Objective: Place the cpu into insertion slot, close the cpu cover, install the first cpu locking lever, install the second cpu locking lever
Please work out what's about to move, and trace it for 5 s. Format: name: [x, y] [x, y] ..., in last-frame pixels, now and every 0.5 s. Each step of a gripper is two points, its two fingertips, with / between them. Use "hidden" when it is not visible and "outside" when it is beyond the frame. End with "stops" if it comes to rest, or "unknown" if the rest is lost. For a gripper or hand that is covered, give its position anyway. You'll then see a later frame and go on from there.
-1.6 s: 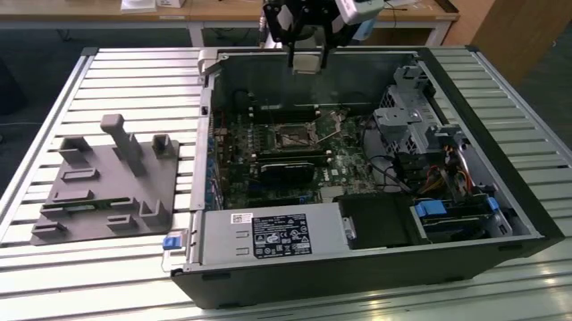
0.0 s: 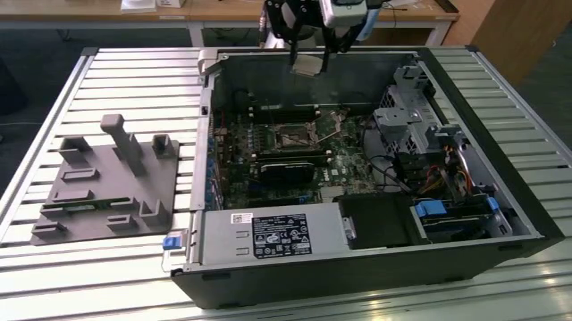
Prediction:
gripper: [321, 75]/[295, 69] [321, 77]/[296, 69] [321, 78]/[297, 69] [322, 79]/[298, 69] [322, 80]/[299, 69] [320, 81]/[299, 69] [319, 81]/[298, 69] [318, 82]/[299, 69] [318, 84]/[300, 70] stops

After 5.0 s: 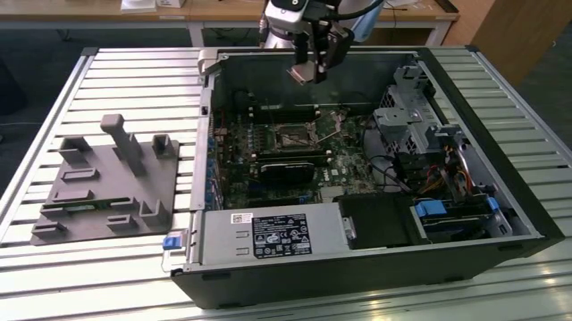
silver CPU chip: [306, 73] [306, 75] [306, 77] [306, 79] [306, 80] [306, 82] [306, 84] [305, 86] [305, 87] stops
gripper: [317, 87]/[301, 73] [316, 89]/[302, 74] [316, 91]/[303, 75] [315, 94]/[304, 78] [314, 97]/[305, 80] [313, 99]/[306, 82] [312, 101]/[306, 84] [312, 102]/[306, 85] [312, 102]/[306, 85] stops

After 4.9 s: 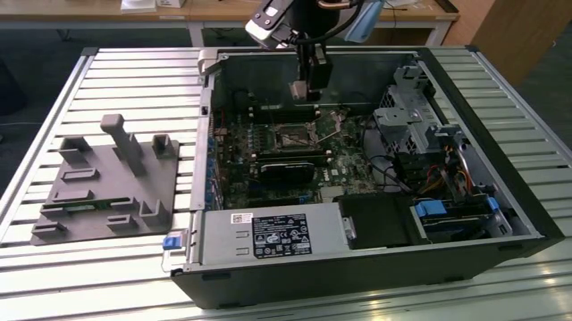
silver CPU chip: [305, 90] [305, 91] [304, 93] [304, 94] [304, 95] [303, 97] [303, 98] [303, 99] [302, 100] [302, 103] [301, 107]
gripper: [311, 106]/[305, 89] [310, 107]/[304, 91] [309, 109]/[304, 92] [309, 110]/[304, 94] [309, 111]/[304, 95] [309, 112]/[303, 96] [309, 113]/[303, 96] [309, 114]/[303, 97] [308, 115]/[303, 98] [308, 117]/[302, 101] [307, 121]/[302, 105]

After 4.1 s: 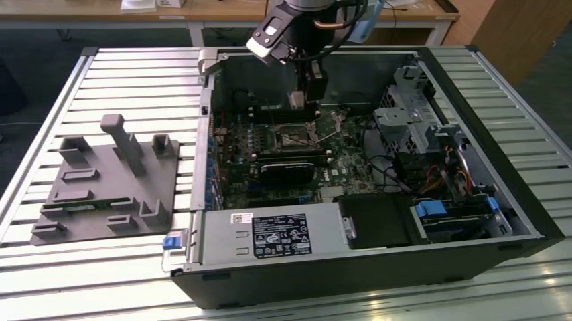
silver CPU chip: [302, 100] [302, 104] [301, 107] [301, 111] [300, 114] [300, 115] [300, 116] [299, 118] [299, 119] stops
gripper: [308, 115]/[303, 99] [307, 118]/[302, 102] [307, 121]/[302, 105] [306, 128]/[301, 112] [306, 129]/[301, 113] [306, 130]/[301, 114] [306, 131]/[301, 115] [305, 132]/[300, 116] [305, 132]/[300, 117] stops

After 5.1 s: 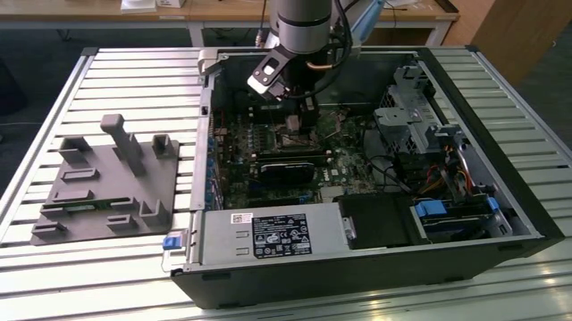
silver CPU chip: [298, 123] [298, 125] [297, 126] [297, 128] [297, 130] [296, 131] stops
gripper: [303, 137]/[299, 121] [303, 139]/[299, 123] [302, 140]/[298, 124] [302, 142]/[298, 127] [301, 144]/[297, 128] [300, 145]/[296, 129] [299, 146]/[296, 131] [297, 150]/[294, 134] [298, 150]/[294, 130] stops

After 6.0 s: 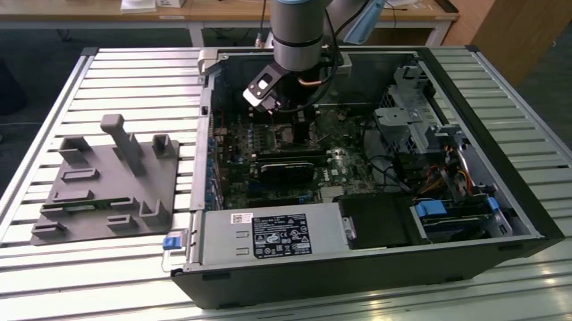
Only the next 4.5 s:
gripper: [298, 148]/[294, 128] [298, 147]/[294, 127] [298, 144]/[295, 128] [296, 140]/[295, 133] [296, 137]/[295, 134] stops

